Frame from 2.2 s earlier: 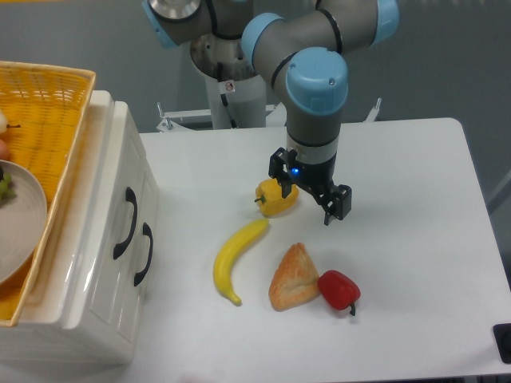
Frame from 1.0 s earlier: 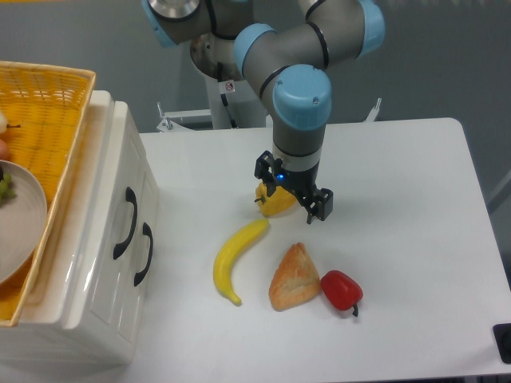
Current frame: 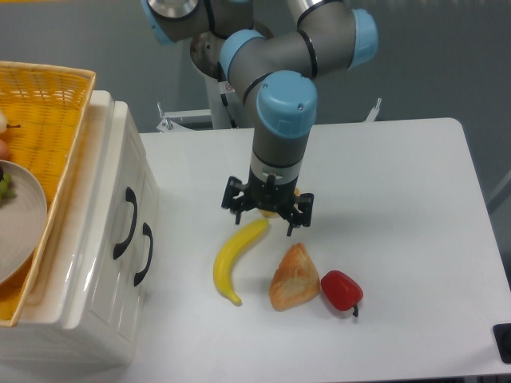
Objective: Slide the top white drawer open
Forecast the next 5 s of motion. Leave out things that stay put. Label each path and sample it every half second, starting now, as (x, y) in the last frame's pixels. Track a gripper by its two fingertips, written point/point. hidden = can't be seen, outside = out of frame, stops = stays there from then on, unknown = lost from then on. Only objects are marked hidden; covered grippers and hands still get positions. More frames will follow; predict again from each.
gripper: (287, 230)/(240, 219) (267, 240)/(219, 233) (234, 242)/(186, 231) (210, 240)/(161, 231) (210, 237)/(160, 232) (198, 232)/(147, 229) (185, 230)/(136, 226) (181, 229)/(131, 225) (178, 228)/(128, 224) (179, 227)/(130, 222) (182, 221)/(133, 218)

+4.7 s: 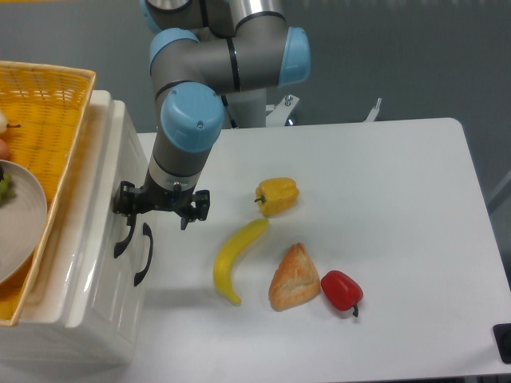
top white drawer: (104, 216) (104, 215) (107, 215) (111, 217) (115, 218) (123, 219) (129, 220) (134, 221) (138, 221) (142, 221) (146, 222)
gripper: (181, 224)/(132, 220) (182, 221)/(133, 217) (186, 220)/(137, 217) (193, 221)/(144, 218) (198, 223)/(149, 219) (215, 224)/(167, 220) (230, 225)/(181, 223) (237, 225)/(188, 224) (246, 224)/(198, 223) (251, 223)/(203, 223) (259, 223)/(211, 224)

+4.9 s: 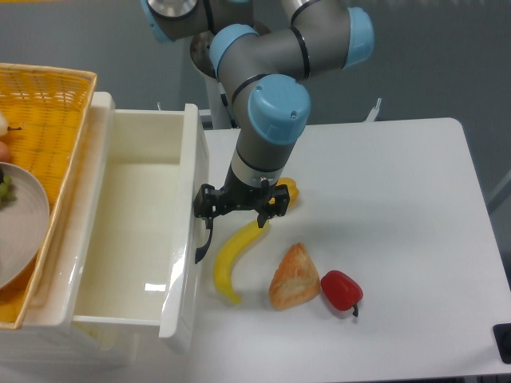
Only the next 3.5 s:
gripper: (258, 223)/(210, 224) (264, 223)/(217, 224) (262, 224)/(216, 225) (262, 223)/(217, 224) (260, 222)/(215, 223) (263, 221)/(218, 223) (287, 220)/(241, 219) (319, 222)/(271, 208)

